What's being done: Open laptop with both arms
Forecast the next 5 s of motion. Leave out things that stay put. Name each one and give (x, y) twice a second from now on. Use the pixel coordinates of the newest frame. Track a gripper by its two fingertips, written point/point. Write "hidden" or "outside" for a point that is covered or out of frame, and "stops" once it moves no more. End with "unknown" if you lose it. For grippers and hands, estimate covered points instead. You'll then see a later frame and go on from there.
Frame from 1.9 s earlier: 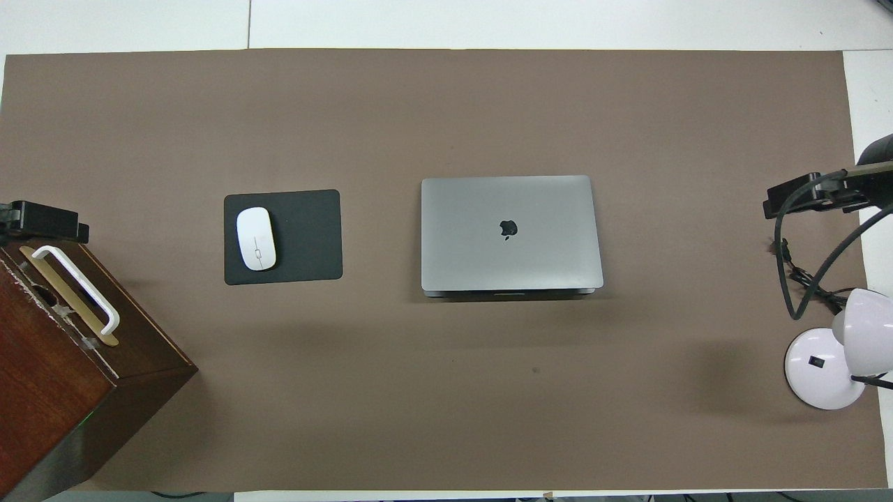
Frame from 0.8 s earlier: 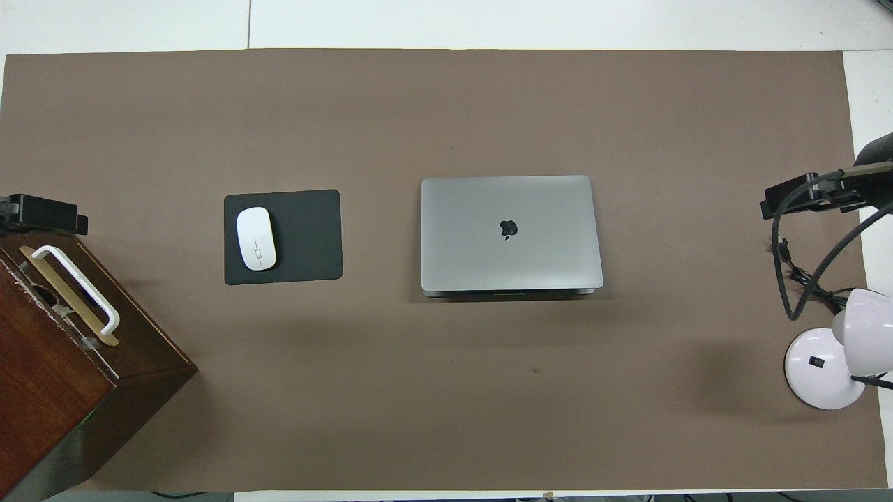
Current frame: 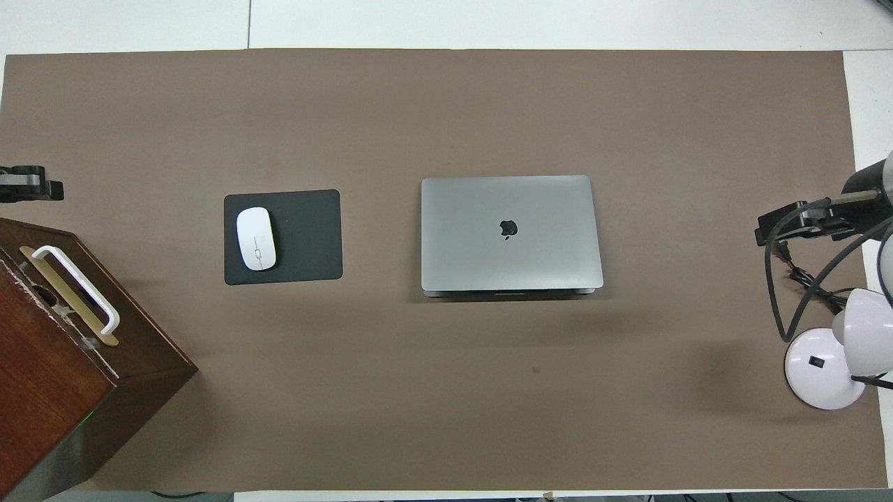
robot's left gripper: (53, 189)/(52, 189) (86, 173)/(86, 173) (179, 182)/(178, 182) (254, 217)/(254, 217) (315, 270)/(314, 270) (371, 291)/(371, 291) (404, 309)/(403, 309) (418, 309)/(417, 308) (429, 307)/(428, 307) (438, 297)/(437, 297) (438, 296)/(438, 296)
robot's right gripper: (832, 231)/(762, 236) (806, 247)/(740, 253) (772, 248)/(711, 253) (724, 252)/(664, 253) (677, 265)/(622, 246) (626, 268)/(582, 230) (587, 284)/(558, 239) (568, 292)/(543, 247) (548, 294)/(529, 248) (546, 299)/(529, 252) (540, 304)/(523, 258)

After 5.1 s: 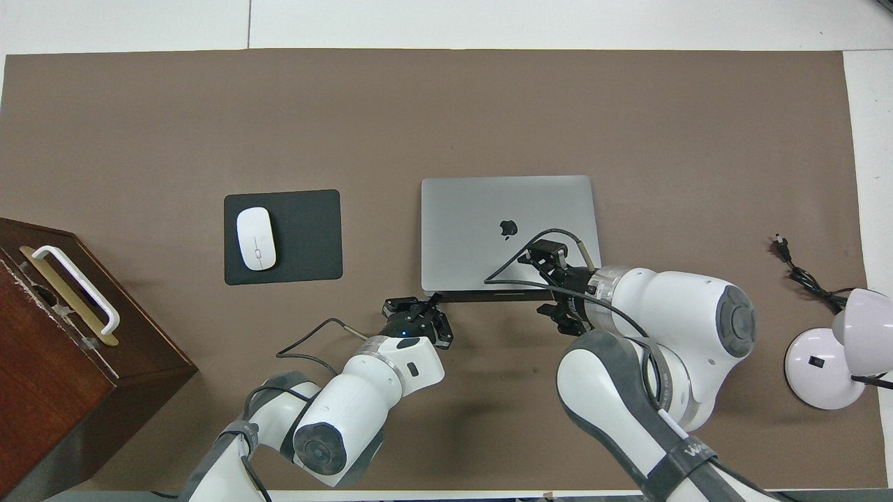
robot's right gripper: (540, 305)/(522, 259) (538, 312)/(520, 266) (536, 320)/(516, 276) (522, 319)/(501, 276) (526, 297)/(504, 255) (529, 292)/(507, 251) (527, 282)/(505, 241) (526, 260)/(505, 217) (524, 244)/(503, 198) (535, 210)/(517, 160) (548, 185)/(532, 134)

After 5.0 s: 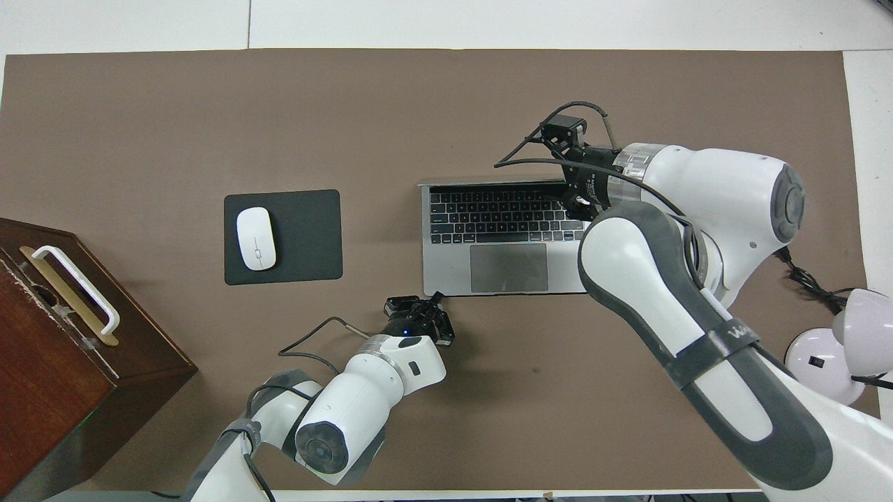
silver laptop: (509, 234) (511, 227) (511, 220) (512, 210) stops
robot's left gripper: (440, 294)/(440, 293) (440, 294)/(440, 293) (440, 294)/(440, 293) (440, 294)/(440, 293) (440, 294)/(440, 293) (440, 294)/(440, 293) (440, 294)/(440, 293) (440, 293)/(440, 293) (439, 289)/(438, 288) (411, 286)/(410, 285) (345, 259)/(345, 259)
robot's right gripper: (549, 185)/(532, 134) (557, 167)/(542, 116) (561, 157)/(548, 105) (562, 143)/(549, 90) (561, 142)/(549, 89) (559, 130)/(547, 76) (551, 141)/(530, 88) (565, 162)/(532, 115) (589, 178)/(545, 141) (623, 194)/(570, 170) (662, 206)/(602, 195)

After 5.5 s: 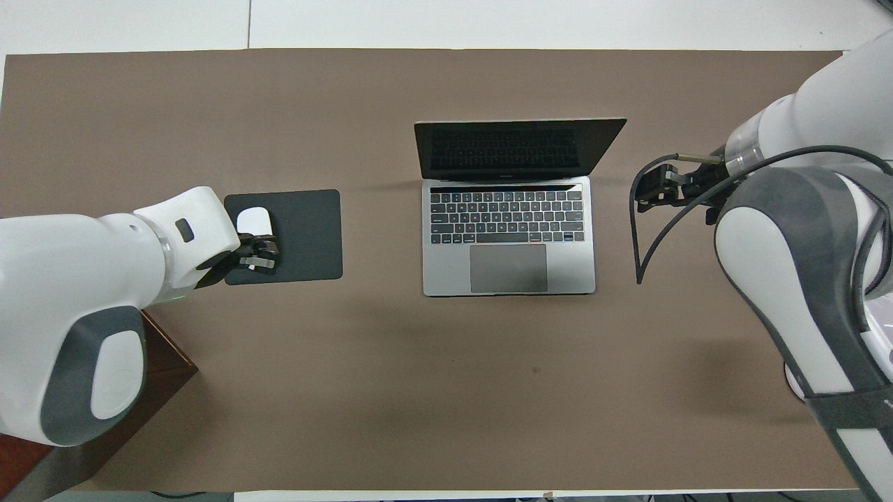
robot's left gripper: (271, 240)/(271, 240) (202, 238)/(202, 238) (128, 247)/(113, 244) (112, 249)/(47, 245) (100, 242)/(32, 242) (81, 236)/(10, 239) (50, 224)/outside (62, 218)/outside (70, 215)/outside stops
robot's right gripper: (705, 215)/(642, 205) (707, 211)/(644, 201) (760, 216)/(691, 213) (776, 219)/(706, 221) (789, 220)/(718, 220) (791, 219)/(721, 219) (799, 215)/(729, 213) (808, 215)/(736, 213) (814, 212)/(741, 209) (814, 219)/(741, 216) (815, 222)/(742, 219)

